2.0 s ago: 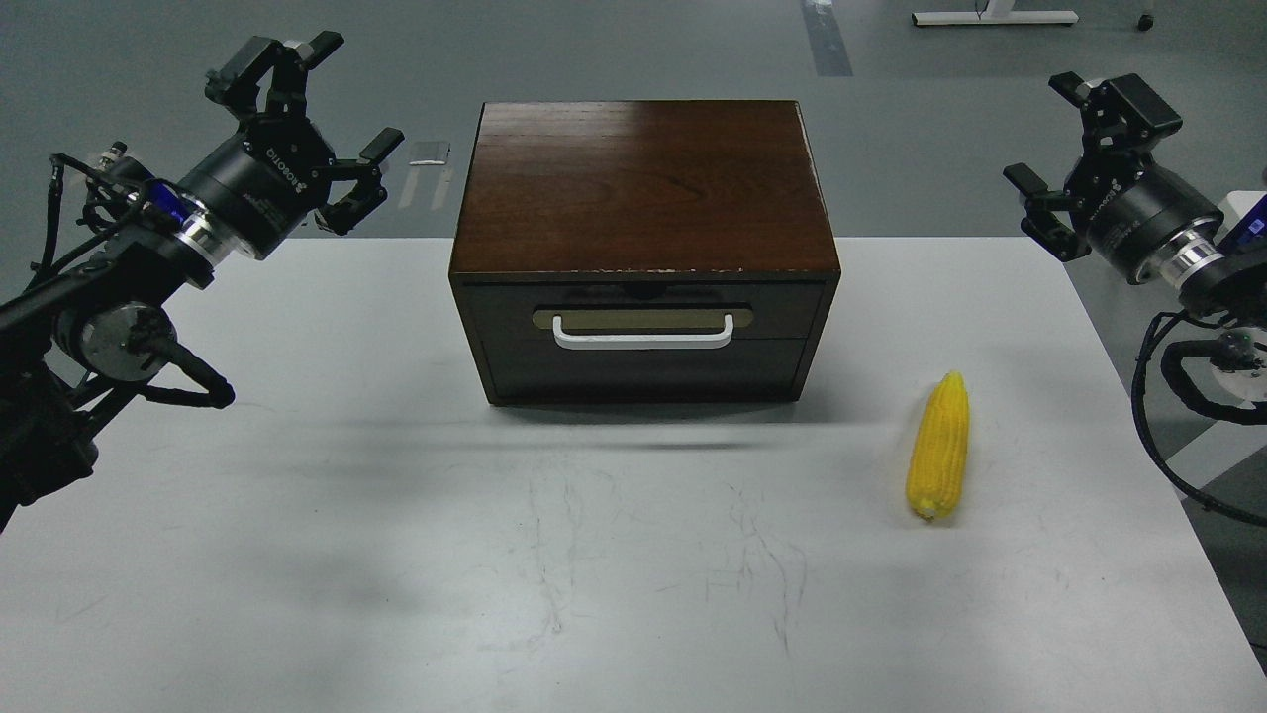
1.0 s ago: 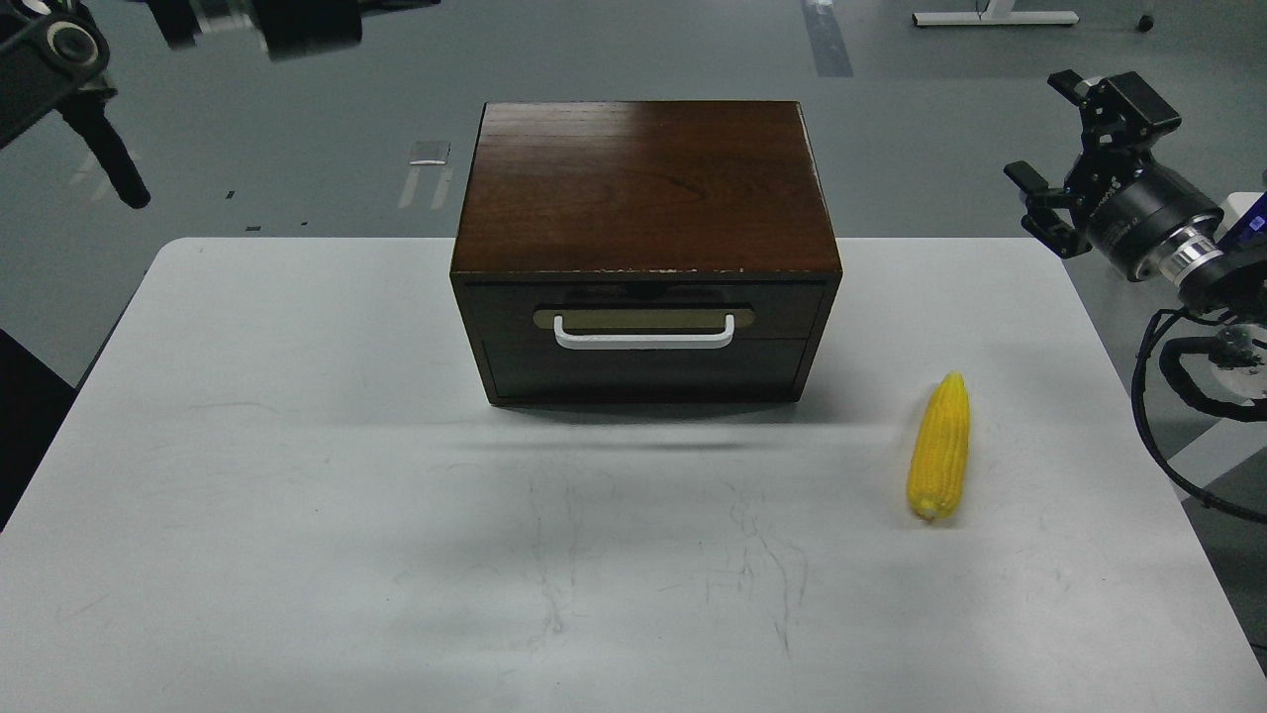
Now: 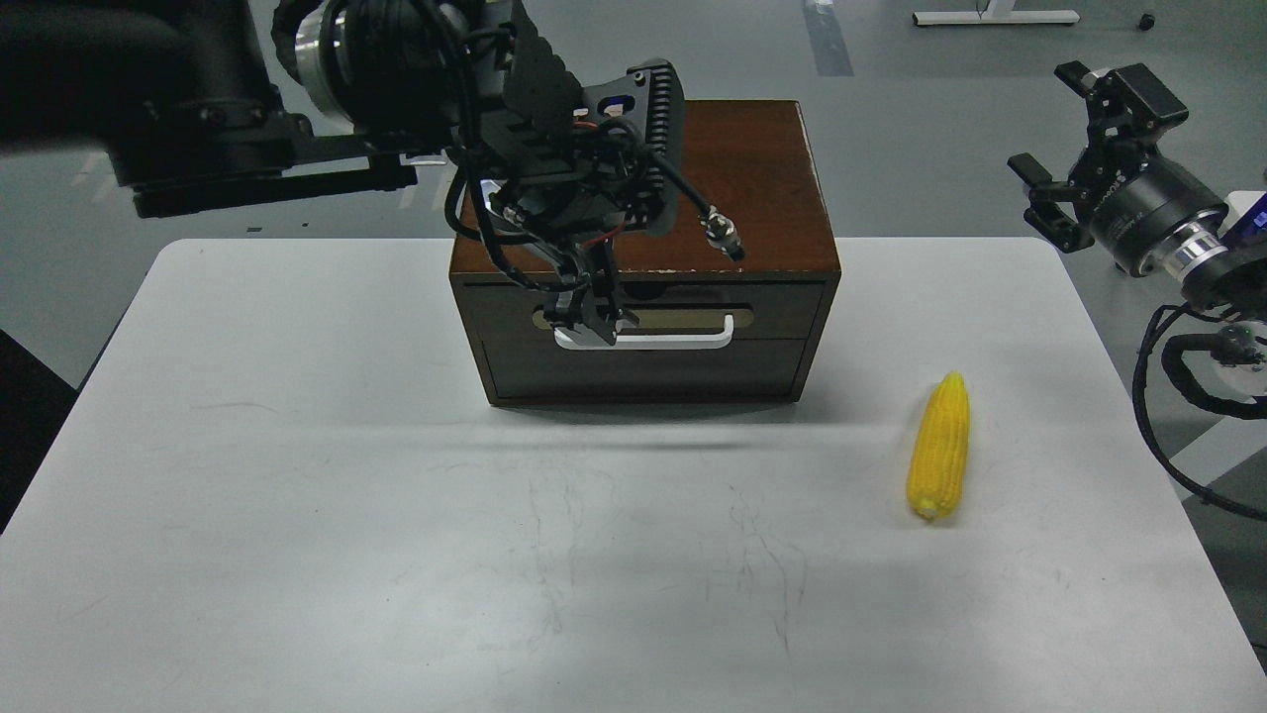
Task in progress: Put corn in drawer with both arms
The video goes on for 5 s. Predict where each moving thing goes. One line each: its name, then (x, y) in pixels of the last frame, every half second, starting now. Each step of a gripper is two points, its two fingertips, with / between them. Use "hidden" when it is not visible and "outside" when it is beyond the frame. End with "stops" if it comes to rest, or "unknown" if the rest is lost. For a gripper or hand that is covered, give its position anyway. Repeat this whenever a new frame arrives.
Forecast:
robot's left gripper: (624, 310)/(632, 209) (654, 359)/(669, 264) (655, 381)/(669, 289) (661, 384)/(676, 295) (648, 384)/(665, 295) (644, 393)/(661, 305) (636, 398)/(653, 311) (635, 405)/(652, 319) (636, 408)/(652, 322) (635, 408)/(651, 323) (644, 421)/(660, 335)

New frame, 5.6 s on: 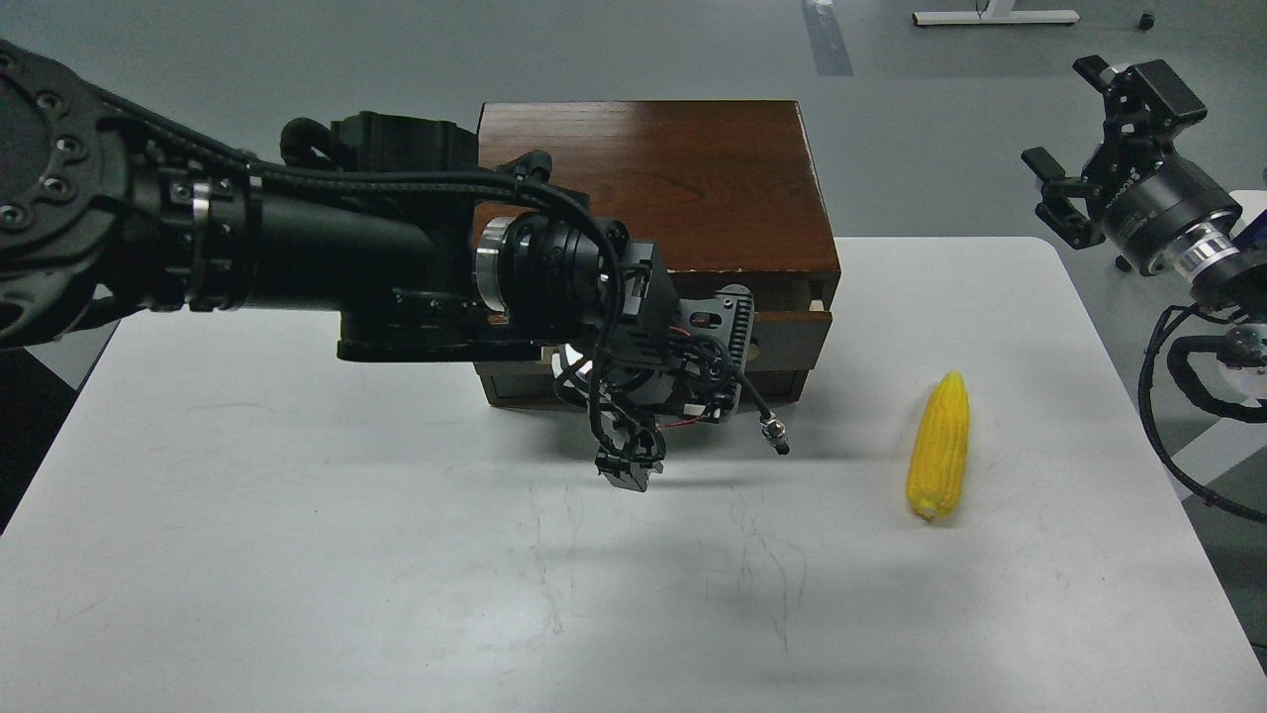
dark wooden drawer with white handle: (645, 333) (645, 349) (645, 360) stops
robot's left gripper: (653, 472)/(672, 384) (646, 524)/(669, 433) (667, 518)/(689, 426) (680, 464)/(696, 367) (731, 311)/(699, 218) outside/(495, 14) outside/(410, 28) outside outside outside outside
robot's right gripper: (1085, 63)/(1033, 147) (1086, 63)/(1033, 148) (1086, 62)/(1034, 147) (1086, 63)/(1033, 148) (1070, 71)/(1020, 156) (963, 222)/(998, 261) (952, 316)/(1021, 308) (901, 386)/(969, 359) (908, 444)/(973, 407) (911, 469)/(972, 425) (925, 466)/(988, 425)

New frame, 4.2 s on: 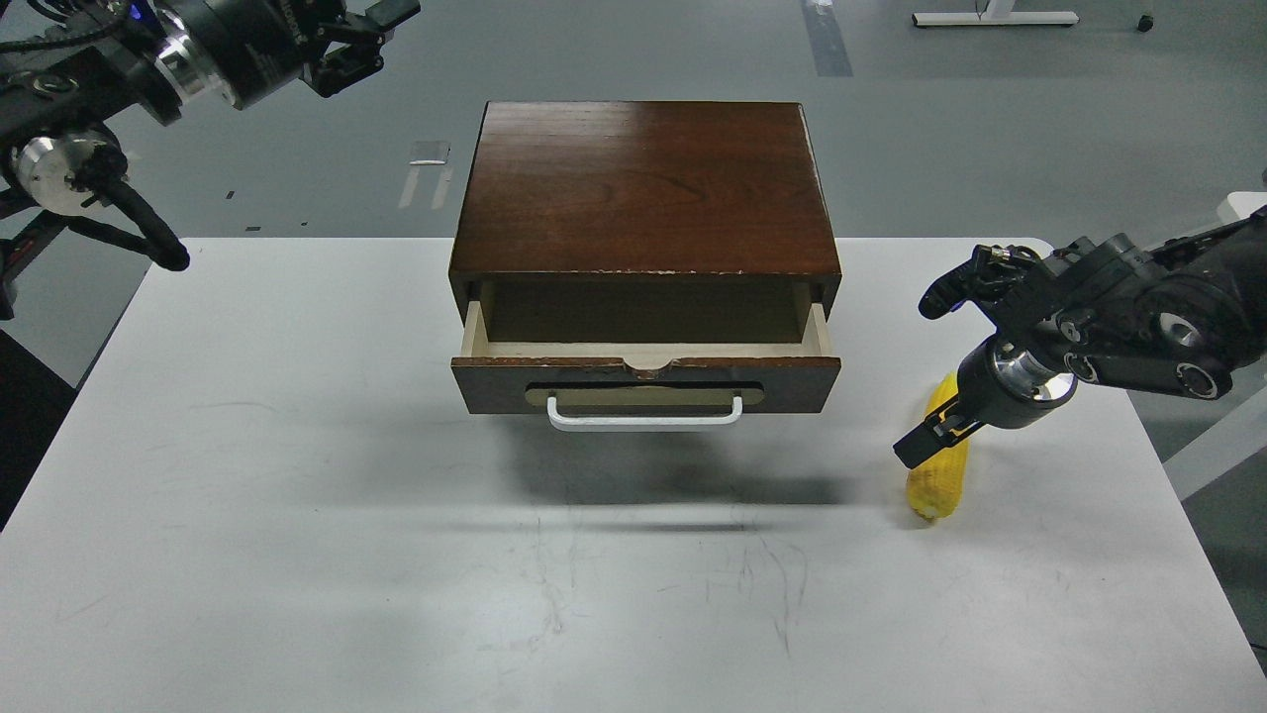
yellow corn cob: (938, 450) (938, 450) (938, 450) (938, 450) (929, 447) (902, 448) (895, 431) (925, 297) (849, 220) (667, 276) (619, 302)
robot's right gripper: (907, 459)/(970, 418) (913, 467)/(975, 424) (933, 465)/(997, 426) (931, 467)/(995, 425) (915, 475)/(980, 438) (886, 482)/(945, 448) (906, 474)/(906, 474) (959, 363)/(959, 363) (790, 214)/(790, 214) (676, 302)/(676, 302) (688, 330)/(689, 302)

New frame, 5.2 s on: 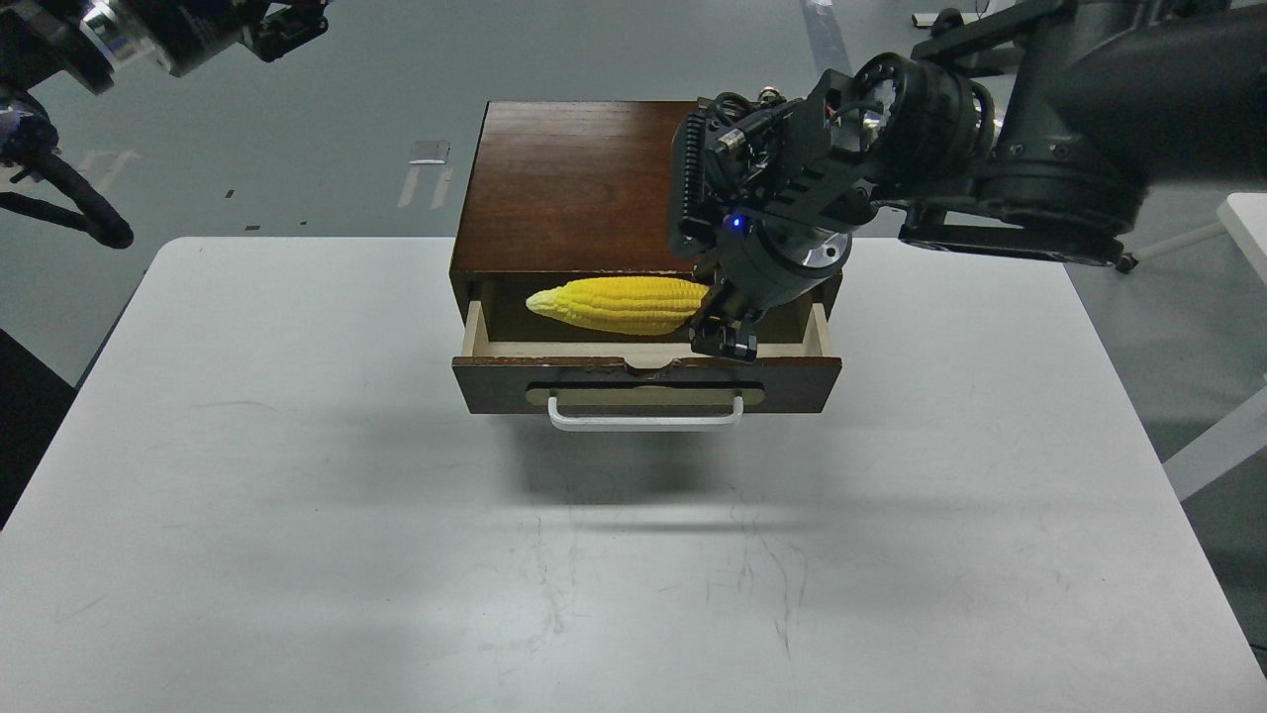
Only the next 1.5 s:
yellow corn cob: (628, 305) (659, 347) stops
robot's left gripper: outside outside outside outside/(412, 84)
robot's right gripper: (692, 347)/(695, 296) (693, 347)/(705, 255) (586, 31)/(658, 43) outside/(828, 82)

